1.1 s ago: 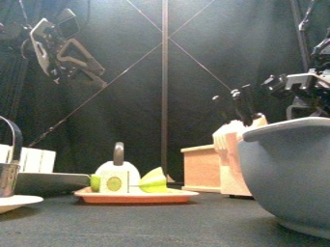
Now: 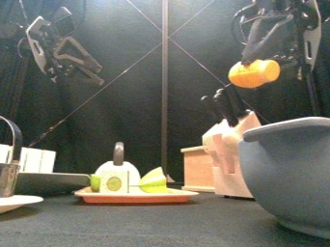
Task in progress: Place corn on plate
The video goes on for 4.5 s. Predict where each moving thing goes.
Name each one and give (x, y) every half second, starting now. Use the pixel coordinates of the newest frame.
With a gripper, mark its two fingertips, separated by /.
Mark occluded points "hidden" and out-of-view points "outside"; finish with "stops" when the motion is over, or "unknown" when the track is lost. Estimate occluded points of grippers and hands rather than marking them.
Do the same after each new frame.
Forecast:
orange-yellow toy corn: (254, 73) (224, 58) (175, 100) (161, 101) (157, 83) (151, 76) (148, 86) (149, 106) (154, 138) (153, 160)
wooden knife block with knives: (237, 151) (239, 151) (232, 151) (228, 151) (231, 151) stops
right gripper: (244, 63)/(266, 69) (215, 46)/(238, 54) (164, 91)/(187, 98) (150, 92)/(173, 98) (146, 72)/(170, 82) (140, 66)/(164, 77) (135, 79)/(160, 87) (135, 102)/(163, 104) (138, 135)/(168, 135) (136, 154)/(171, 154)

